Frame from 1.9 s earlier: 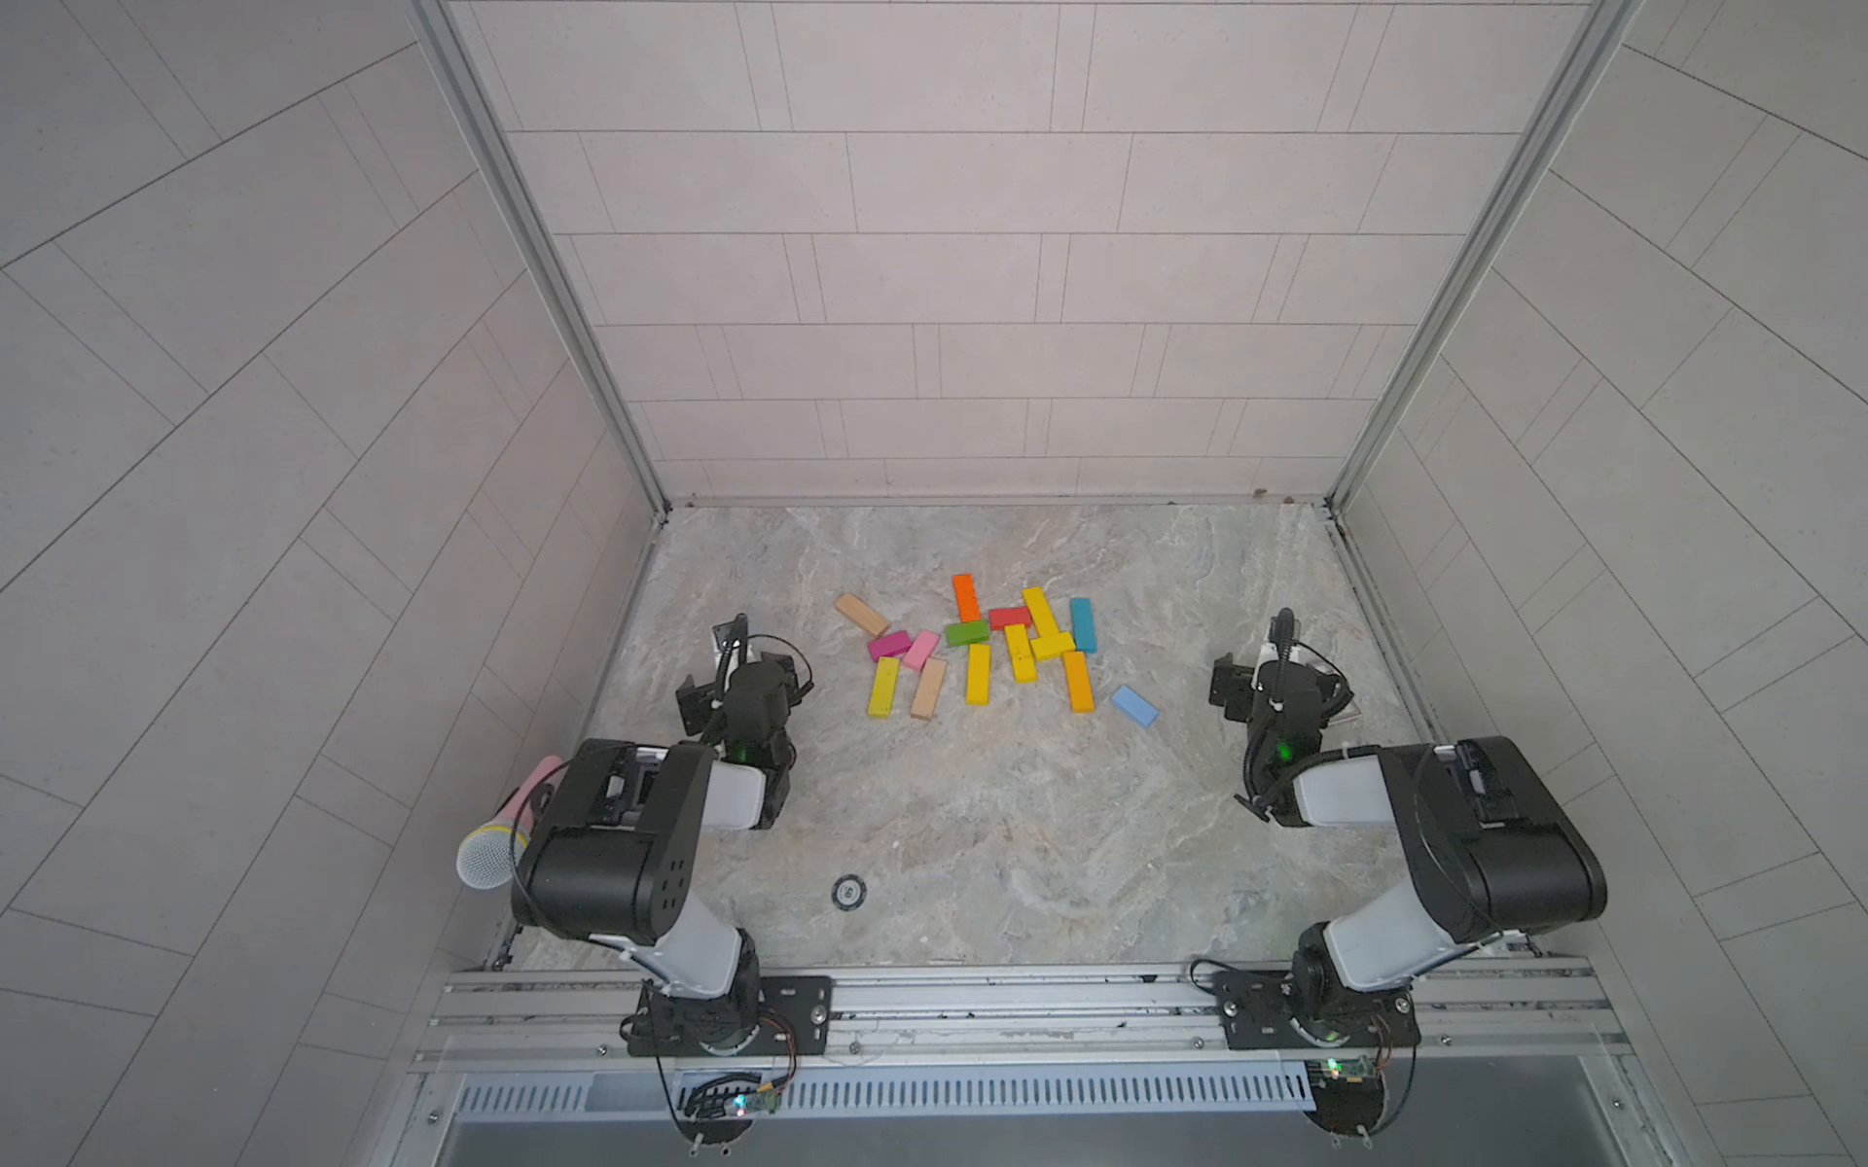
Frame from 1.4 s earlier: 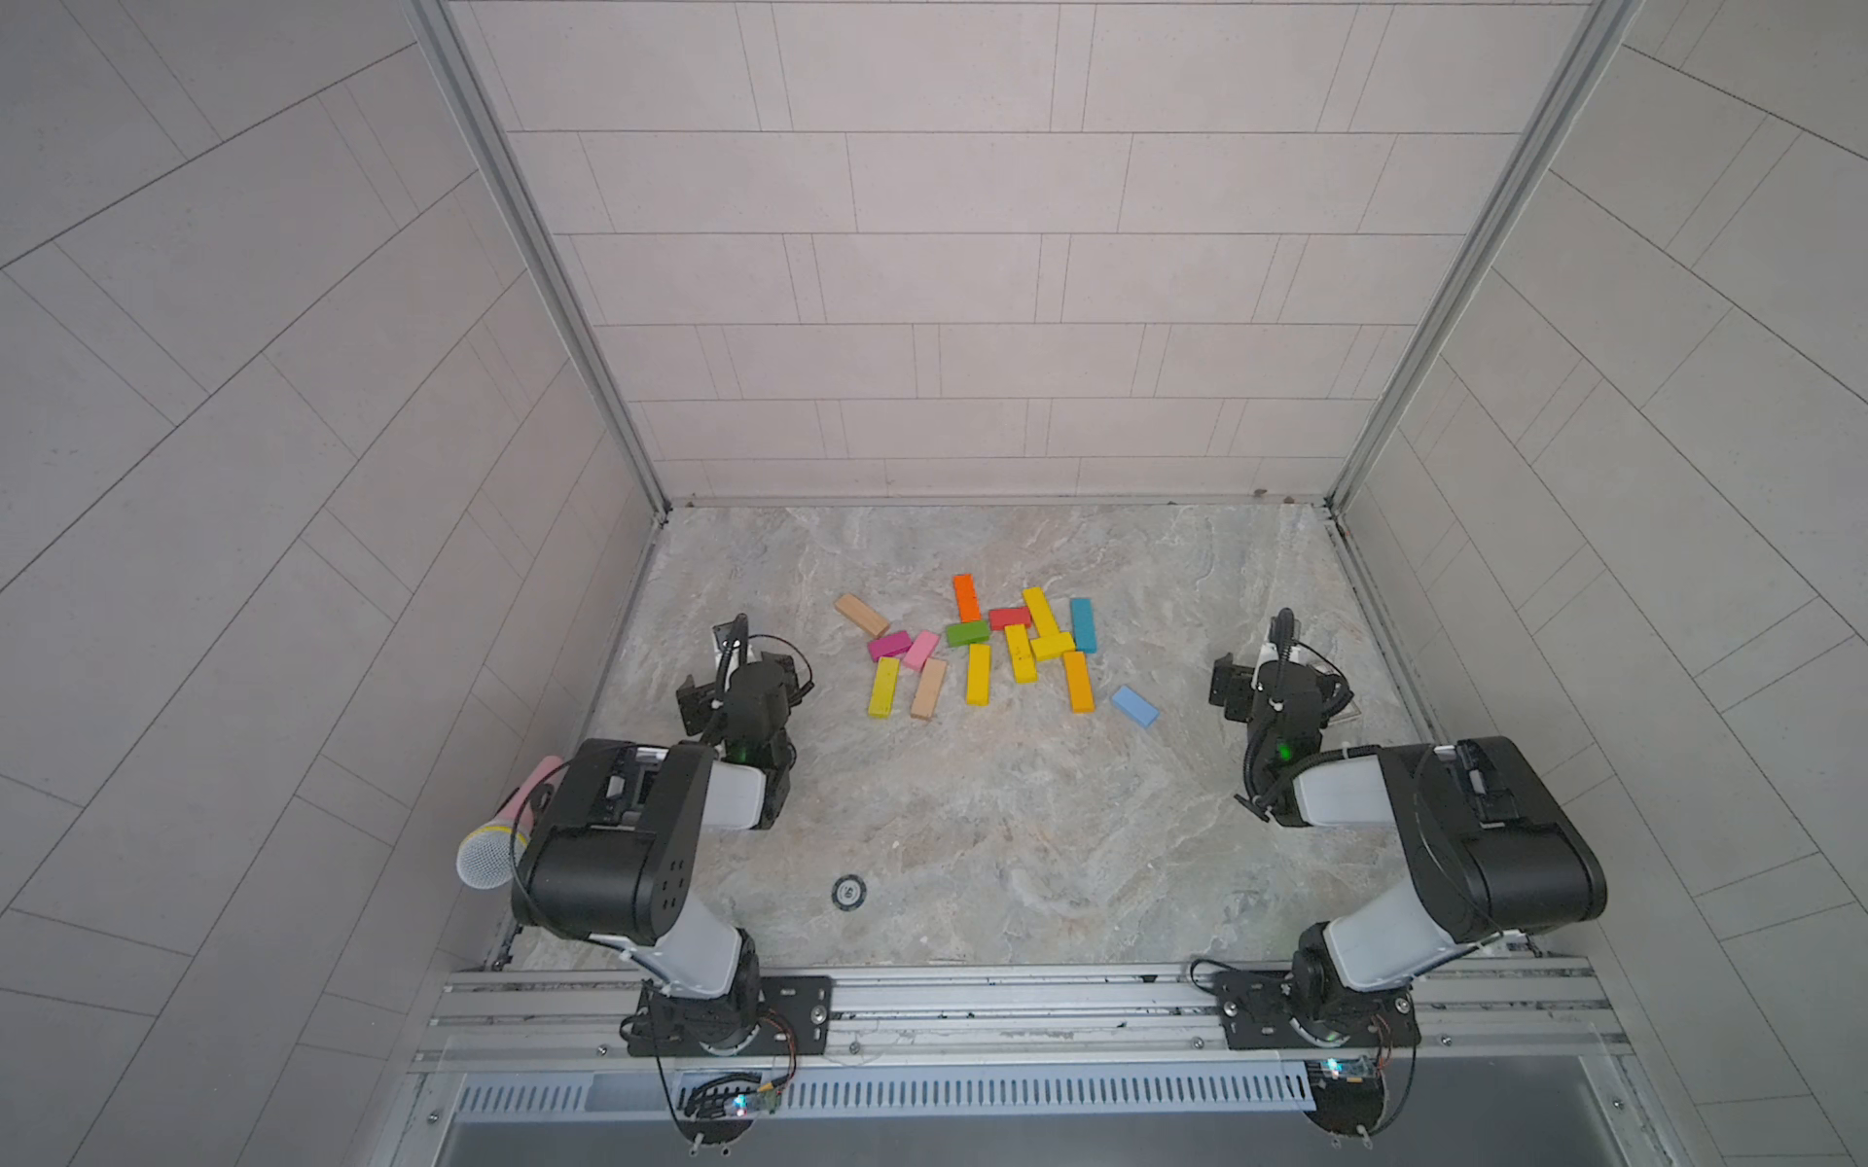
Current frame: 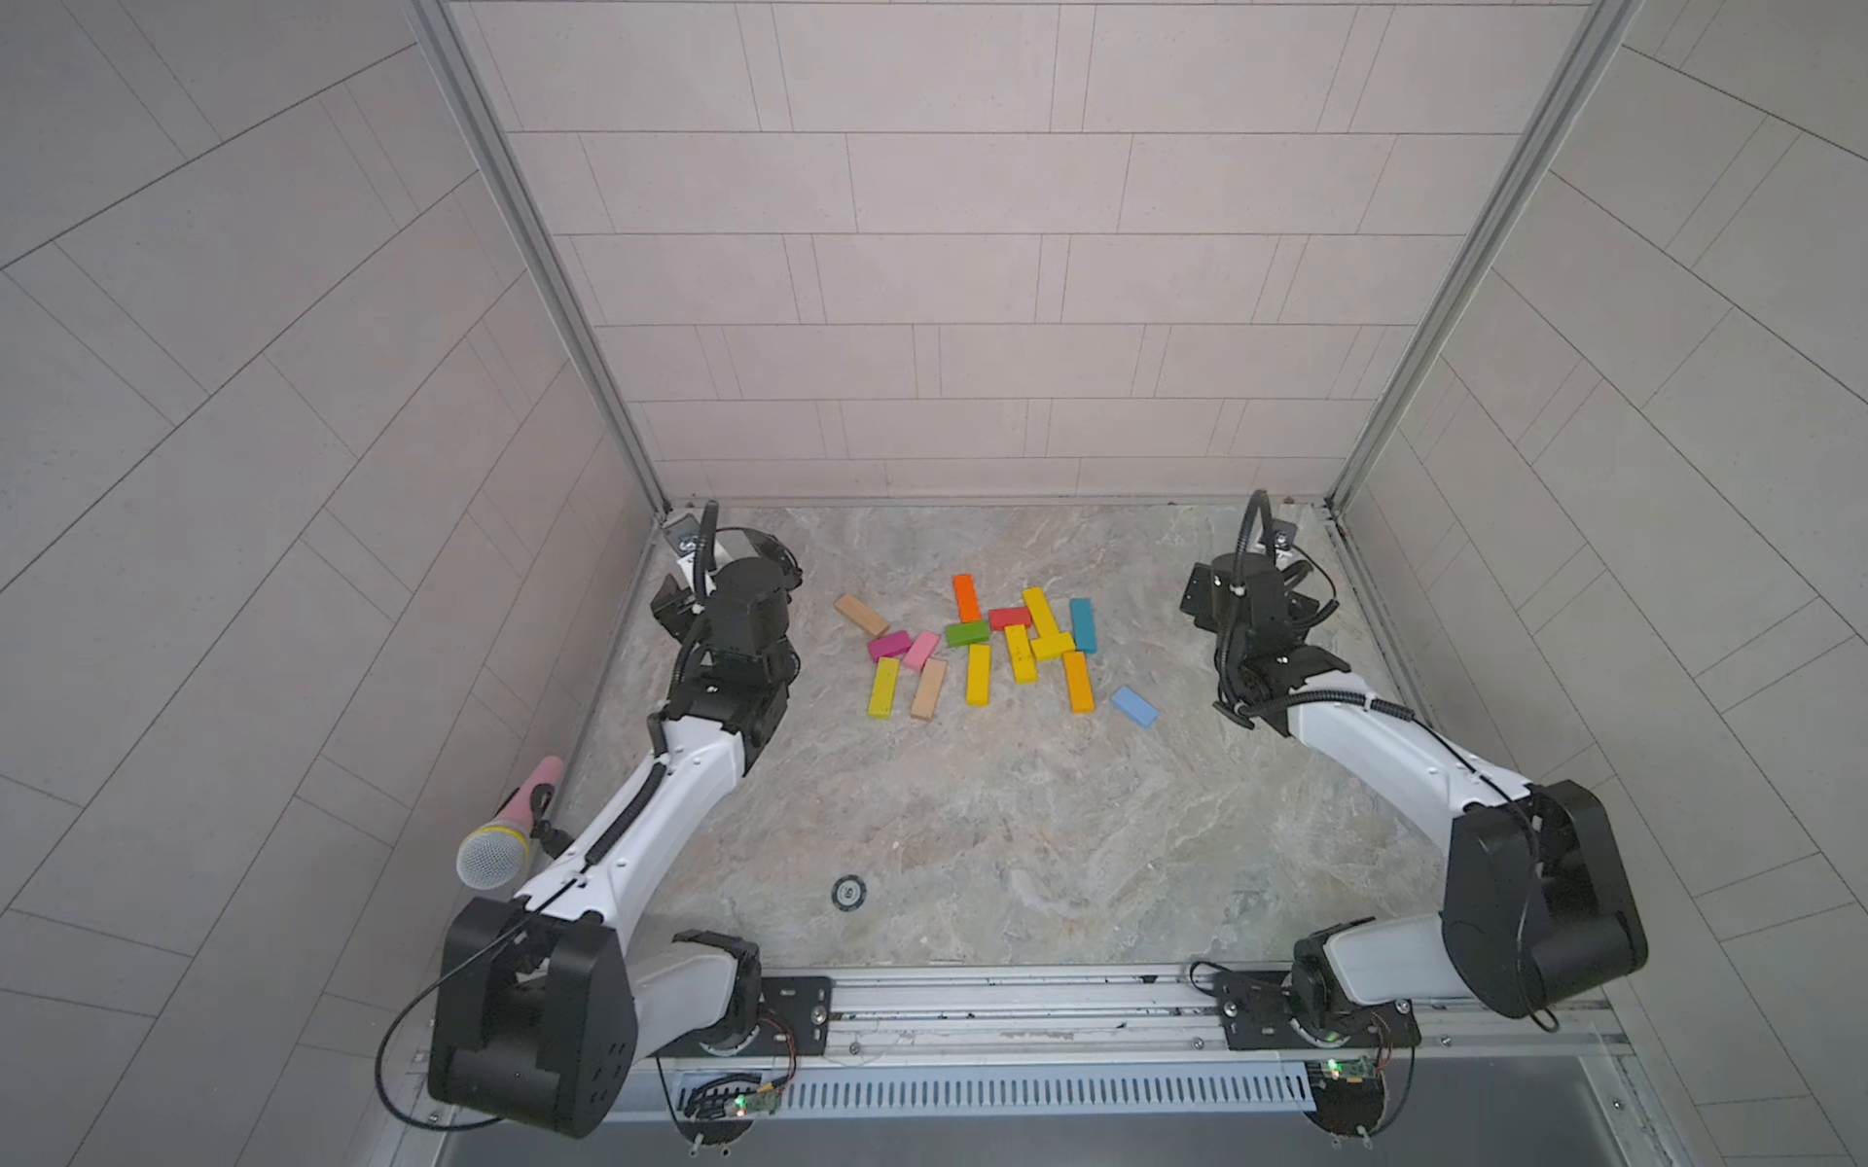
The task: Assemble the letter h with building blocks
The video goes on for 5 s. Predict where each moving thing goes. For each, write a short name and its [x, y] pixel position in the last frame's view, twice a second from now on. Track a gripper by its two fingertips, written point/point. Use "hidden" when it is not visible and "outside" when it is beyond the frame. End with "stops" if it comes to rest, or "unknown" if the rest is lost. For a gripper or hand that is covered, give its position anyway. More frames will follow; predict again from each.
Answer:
plain wooden block: [928, 689] [928, 689] [928, 689] [929, 689] [931, 689] hidden hidden hidden hidden [966, 697] [966, 697]
left gripper: [677, 592]/[782, 560] [715, 607]/[806, 576] [865, 672]/[929, 670] [860, 689]/[911, 692] [867, 689]/[911, 694] [881, 698]/[925, 706] [896, 709]/[940, 718] [891, 714]/[934, 723] stops
right gripper: [1200, 578]/[1308, 598] [1170, 647]/[1257, 658] [1084, 746]/[1148, 740] [1076, 779]/[1137, 771] [1071, 782]/[1132, 773] [1077, 780]/[1137, 772] [1083, 779]/[1141, 770] stops

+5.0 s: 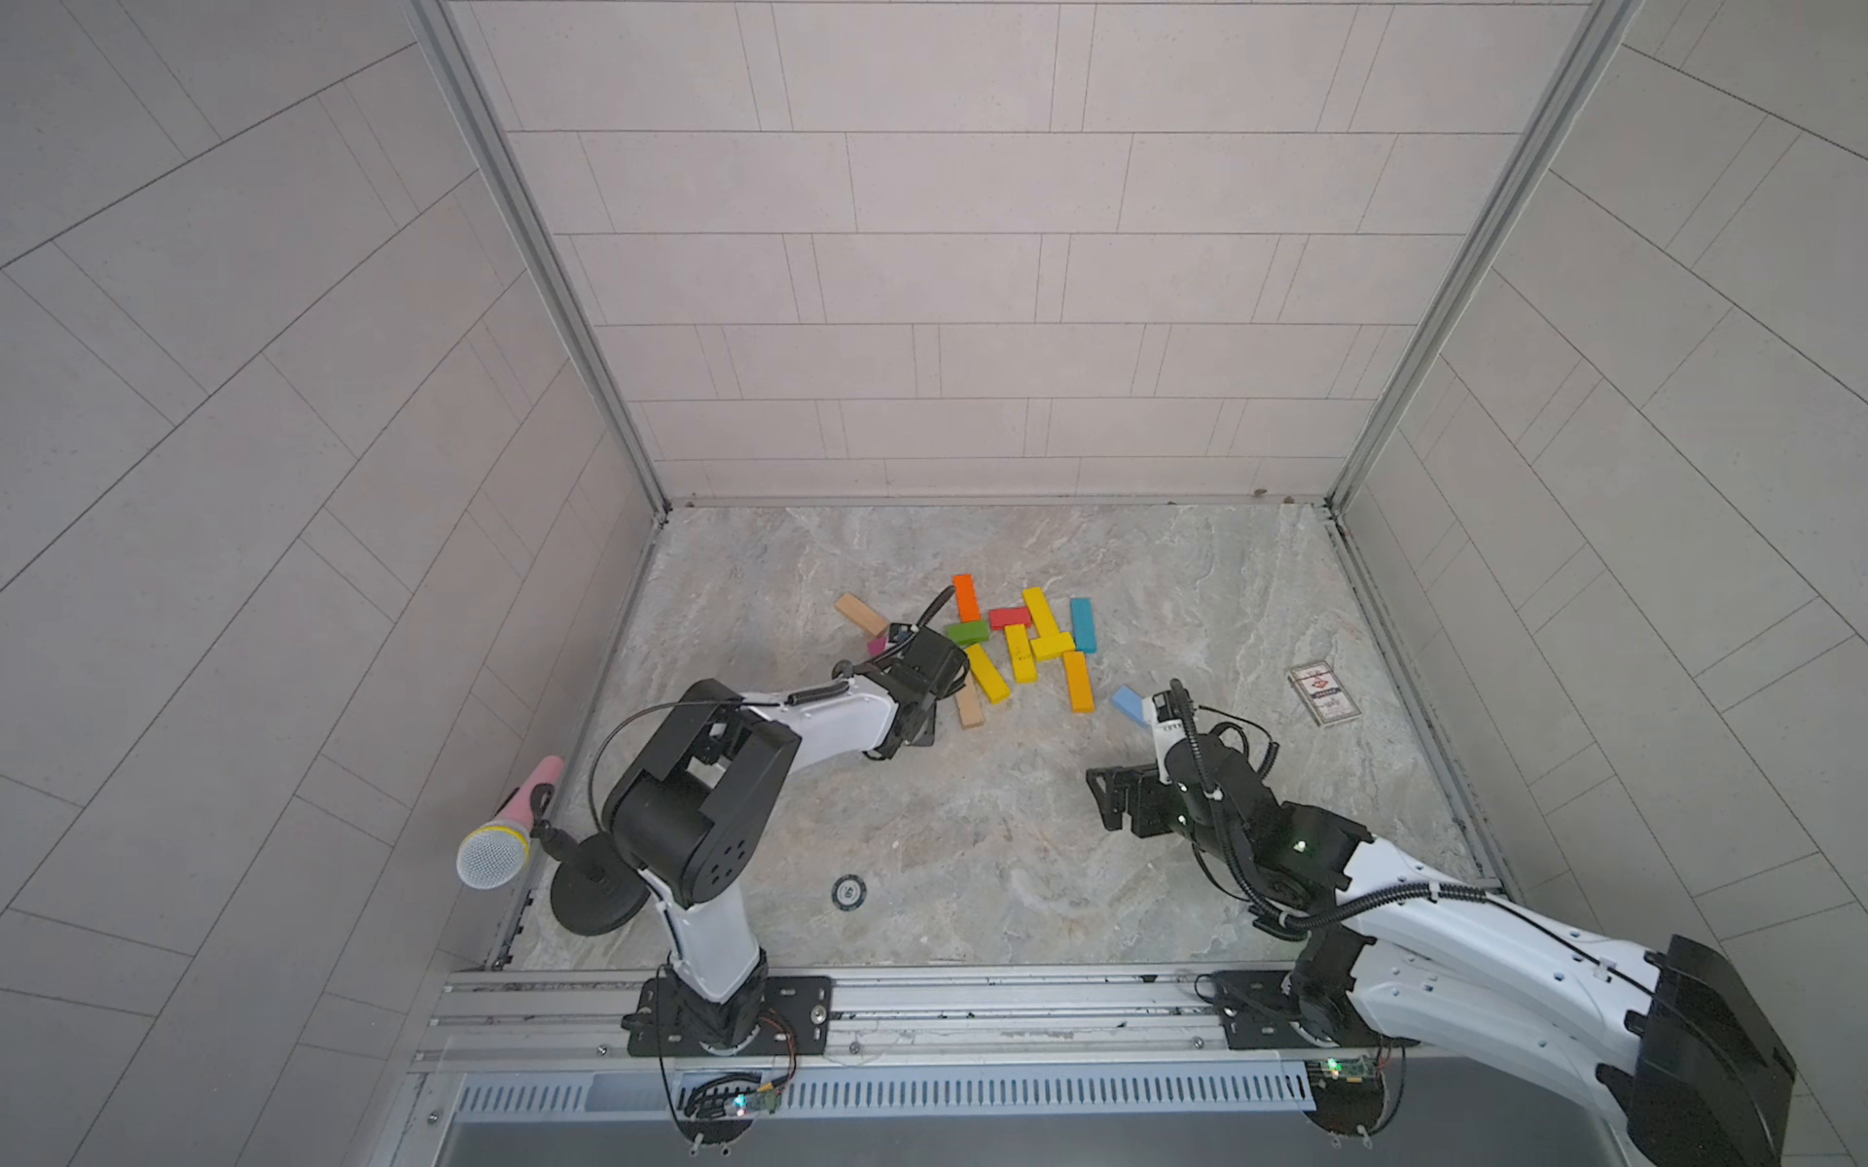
left gripper: [879, 718]/[922, 726] [878, 689]/[926, 693] [867, 648]/[916, 633] [867, 660]/[919, 639] [873, 667]/[920, 646] [881, 668]/[921, 652] [886, 668]/[918, 655] [888, 668]/[917, 656] [890, 667]/[919, 656] [890, 659]/[919, 651] [890, 699]/[918, 697]

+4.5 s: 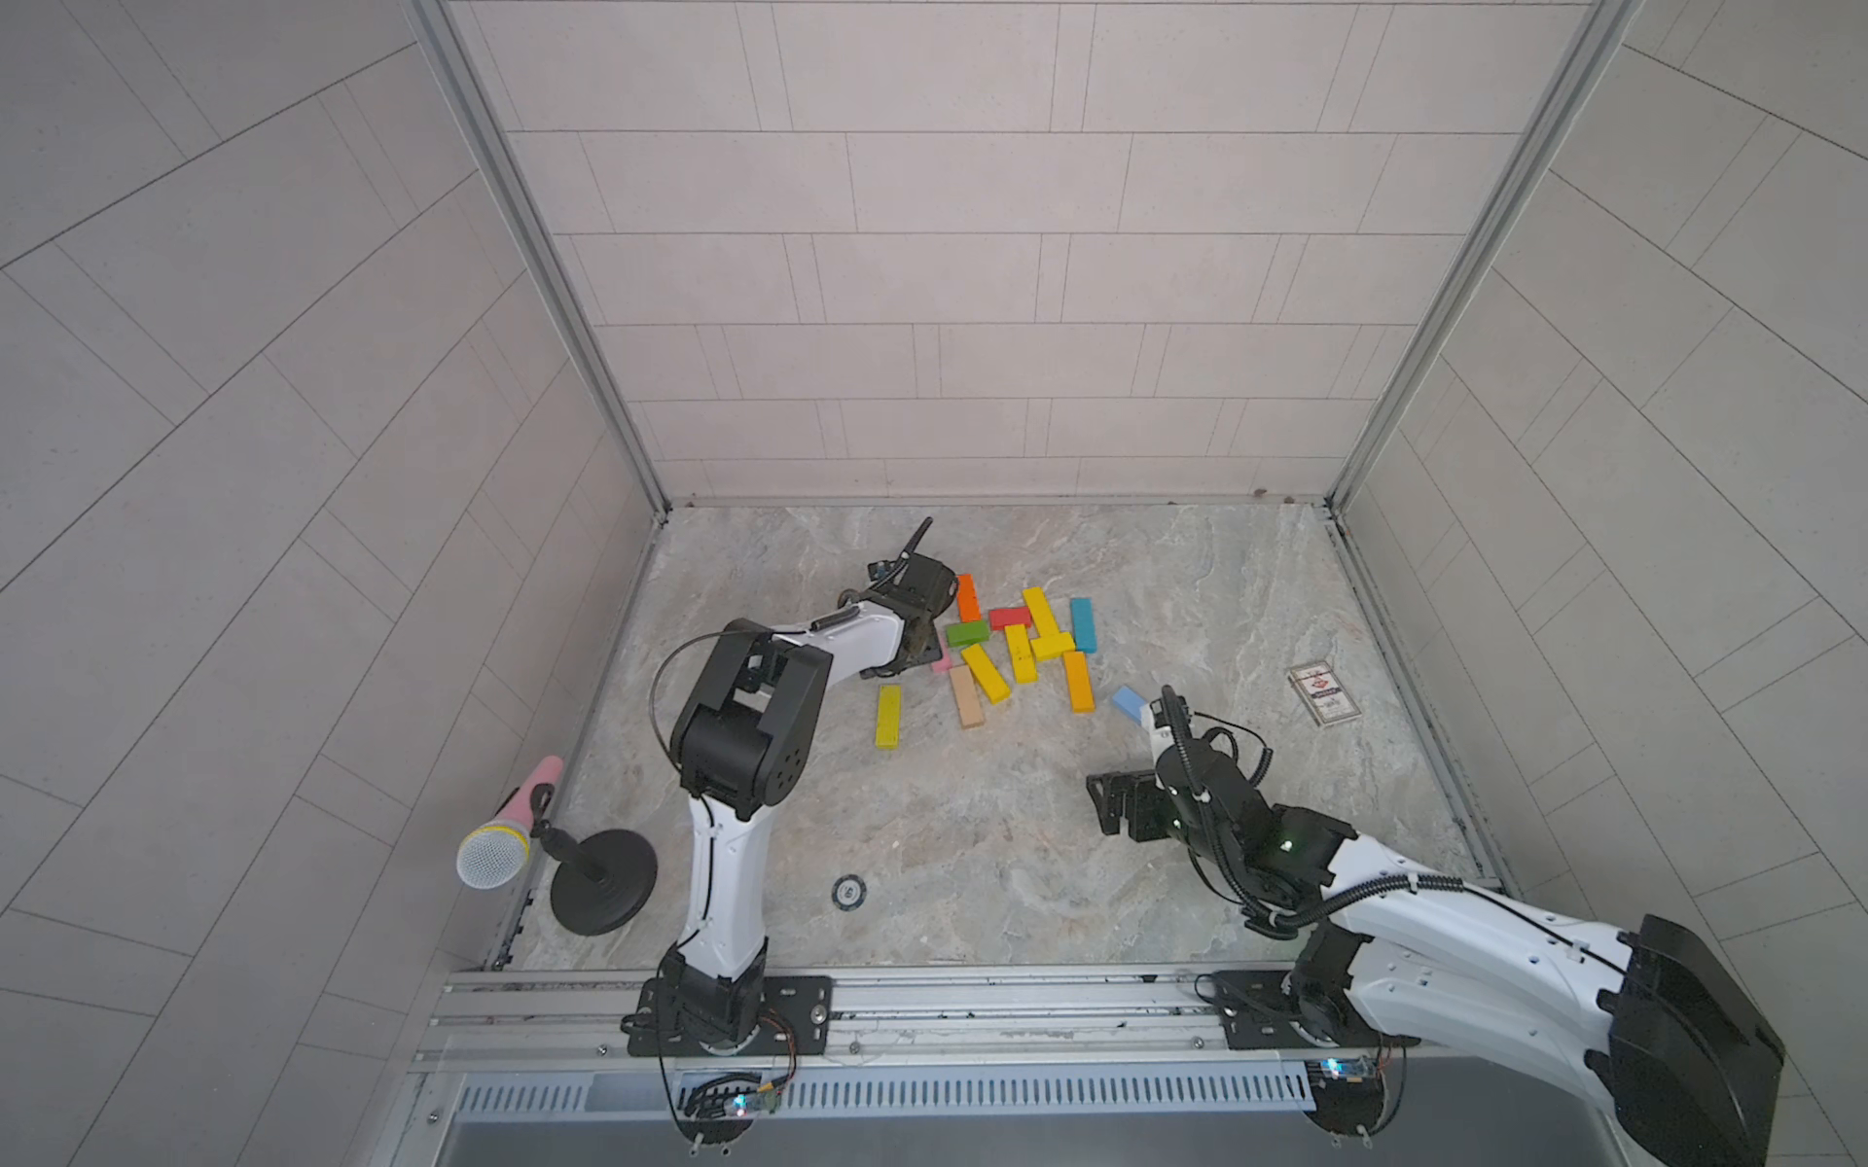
left gripper: [890, 656]/[919, 648] [890, 696]/[918, 694] [890, 736]/[917, 739] [893, 770]/[919, 779] [897, 772]/[924, 779] [899, 770]/[925, 776] [896, 767]/[922, 773] [896, 767]/[922, 773] [893, 765]/[922, 770] stops

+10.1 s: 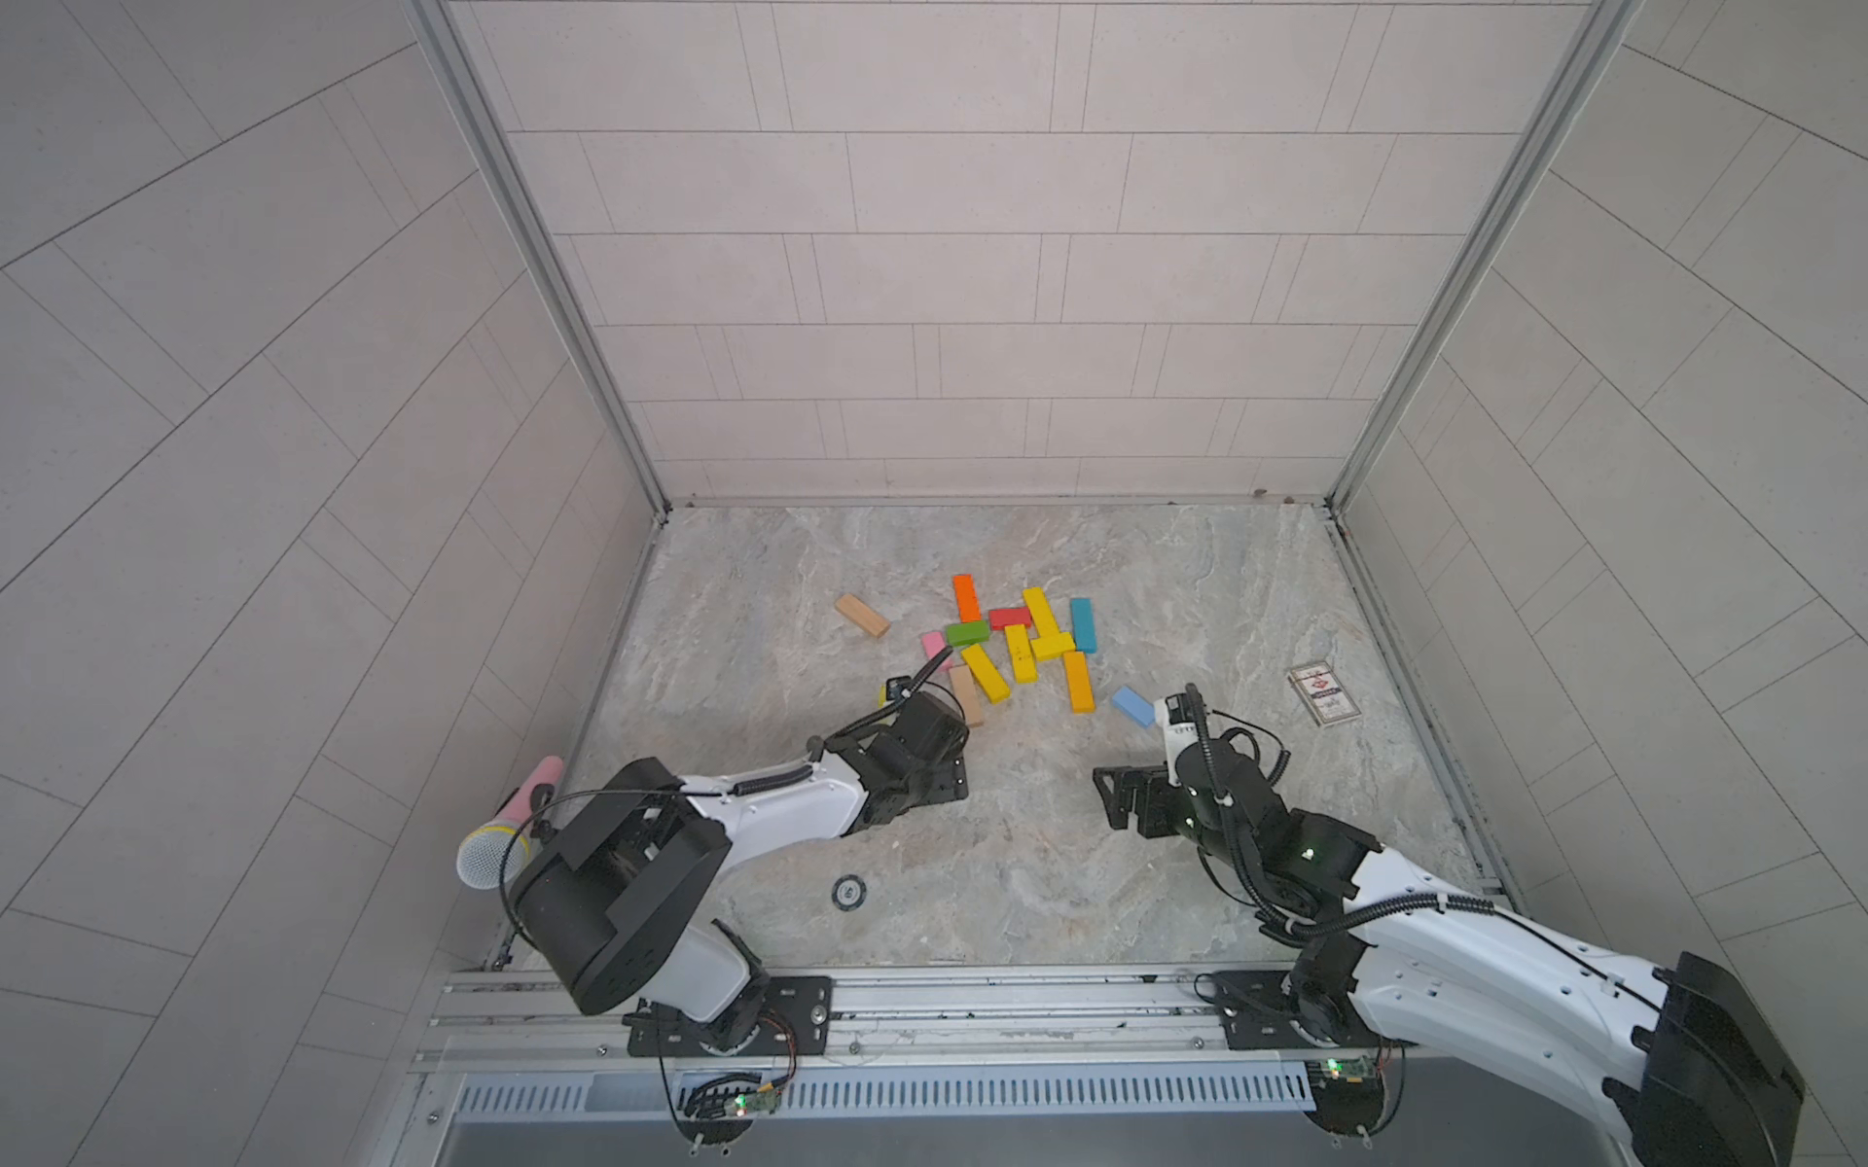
pink block: [937, 651] [937, 651] [937, 651] [937, 651] hidden hidden hidden hidden [964, 825] stops
plain wooden block: [966, 697] [966, 697] [966, 697] [966, 697] hidden [966, 697] [977, 716] [986, 732] stops
left gripper: [896, 782]/[957, 779] [878, 736]/[946, 728] [830, 725]/[905, 712] [764, 756]/[843, 740] [750, 765]/[829, 748] [750, 767]/[829, 749] [750, 769]/[829, 750] [744, 768]/[825, 746] [732, 767]/[818, 744] [726, 771]/[814, 748] [719, 776]/[810, 751]
right gripper: [1100, 779]/[1159, 770] [1104, 781]/[1162, 772] [1063, 770]/[1119, 759] [963, 728]/[1015, 714] [913, 684]/[960, 670] [918, 666]/[958, 653] [950, 672]/[984, 658] [975, 749]/[1000, 732] [974, 852]/[992, 831] stops

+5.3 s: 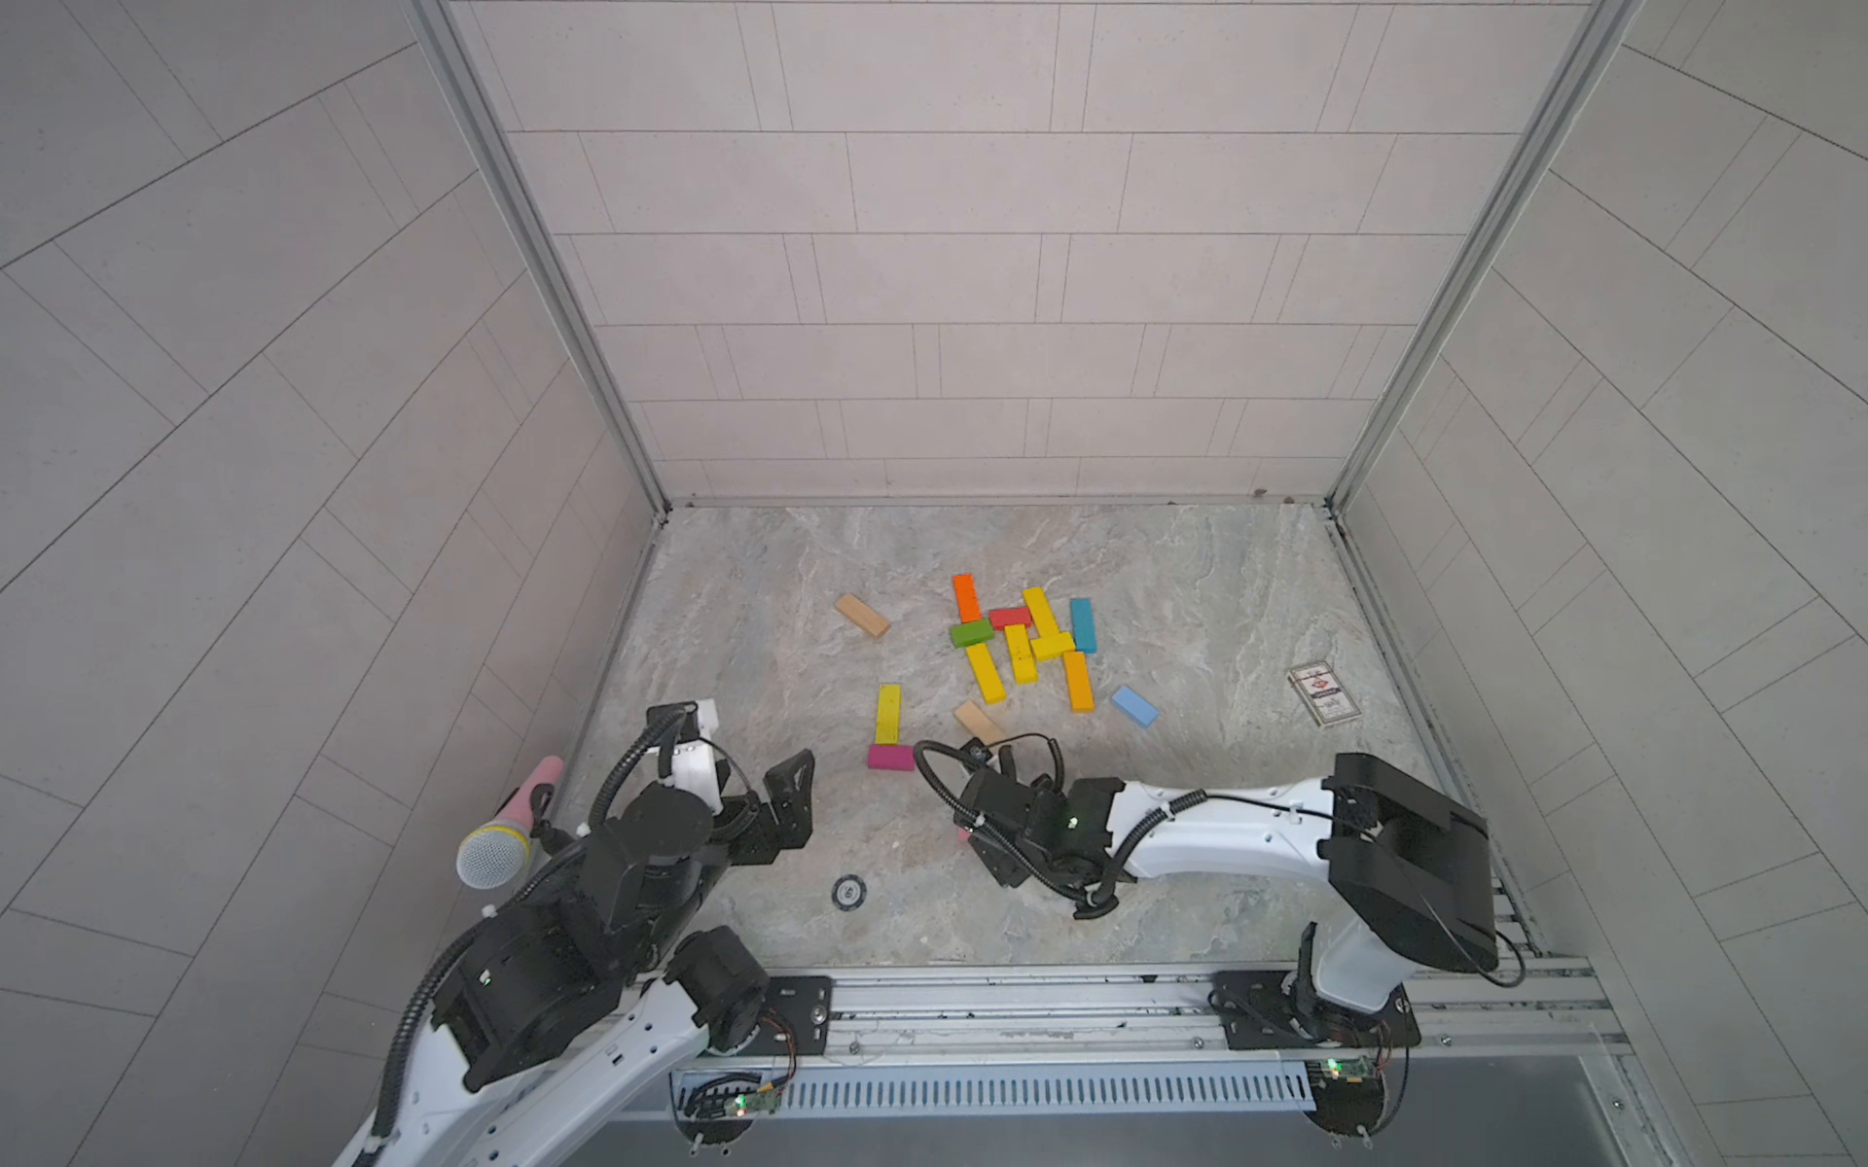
pink block: [975, 831] hidden hidden hidden hidden hidden hidden hidden hidden [943, 759] [943, 759]
left gripper: [715, 779]/[808, 753] [706, 769]/[796, 753] [691, 764]/[782, 753] [686, 764]/[776, 753] stops
right gripper: [978, 849]/[1004, 840] [962, 841]/[994, 841] [957, 846]/[986, 846] [957, 846]/[986, 846] [934, 782]/[963, 782] [925, 776]/[954, 776] [924, 766]/[954, 766] [919, 764]/[958, 764] [921, 757]/[967, 755] [928, 744]/[978, 738] [940, 767]/[984, 759]

